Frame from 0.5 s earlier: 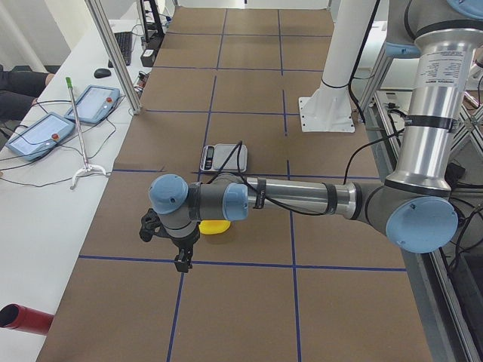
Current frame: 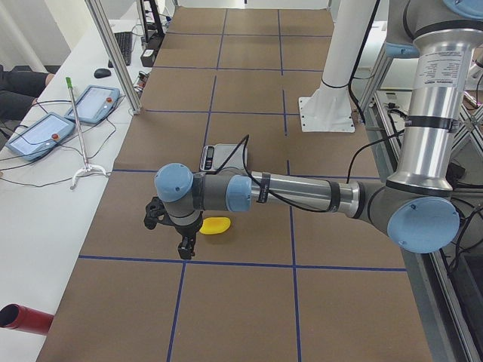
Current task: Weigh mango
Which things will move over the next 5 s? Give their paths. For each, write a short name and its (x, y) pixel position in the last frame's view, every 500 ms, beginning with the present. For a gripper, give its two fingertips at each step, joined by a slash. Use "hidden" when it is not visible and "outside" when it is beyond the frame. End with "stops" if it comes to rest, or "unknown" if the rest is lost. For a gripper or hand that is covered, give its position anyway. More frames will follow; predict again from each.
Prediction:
yellow mango: (214, 225) (214, 225) (214, 225) (214, 225) (214, 225) (213, 215) (215, 186) (222, 153) (224, 151) hidden hidden
black robot gripper: (185, 259)/(189, 253) (191, 251)/(195, 244) (198, 243)/(201, 234) (205, 235)/(206, 225) (207, 236)/(208, 225) (206, 225)/(207, 214) (209, 194)/(211, 183) (216, 160)/(218, 151) (220, 158)/(221, 149) (208, 171)/(210, 164) (188, 198)/(191, 192)

